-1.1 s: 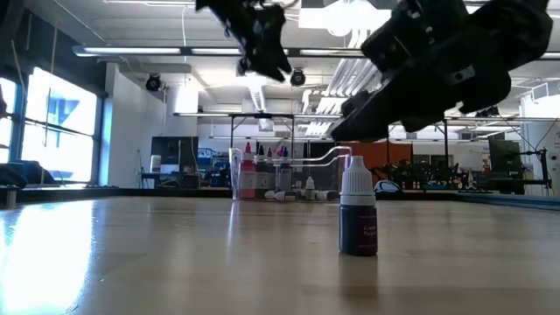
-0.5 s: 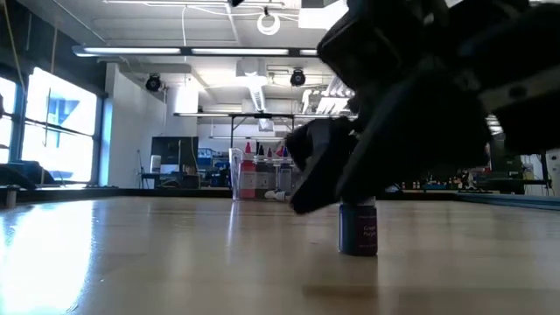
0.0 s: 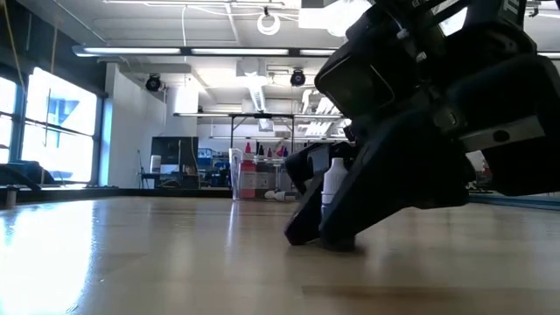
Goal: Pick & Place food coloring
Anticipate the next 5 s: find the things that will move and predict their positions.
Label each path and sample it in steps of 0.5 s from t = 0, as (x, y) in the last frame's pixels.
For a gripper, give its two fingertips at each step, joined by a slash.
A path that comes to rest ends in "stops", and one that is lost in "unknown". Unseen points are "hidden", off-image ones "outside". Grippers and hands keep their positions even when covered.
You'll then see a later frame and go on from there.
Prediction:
purple food coloring bottle with white cap: (338, 207) (295, 116) (305, 151) (312, 181) (308, 188) (305, 194) stops
small yellowish bottle with white cap: hidden (310, 189) (310, 189) (311, 190) (317, 192) (323, 195) stops
robot's left gripper: outside outside outside outside (168, 6)/(176, 2) (111, 34)/(112, 21) (122, 54)/(115, 38) (115, 45)/(97, 28) (115, 23)/(97, 9) (106, 47)/(85, 31) (102, 57)/(79, 44)
robot's right gripper: (343, 261)/(308, 258) (277, 138)/(268, 145) (292, 98)/(293, 99) (300, 153)/(303, 152) (322, 79)/(323, 81) outside (413, 20)/(405, 30) (436, 44)/(425, 55) (444, 66)/(432, 75) (445, 68)/(433, 76) (443, 57)/(431, 67)

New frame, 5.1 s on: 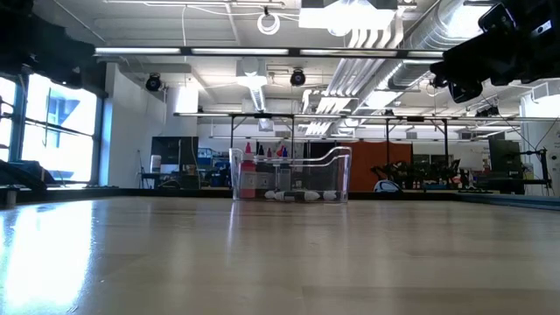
robot's left gripper: (93, 53)/(64, 38) (85, 65)/(52, 46) (101, 74)/(77, 62) (92, 72)/(64, 58) stops

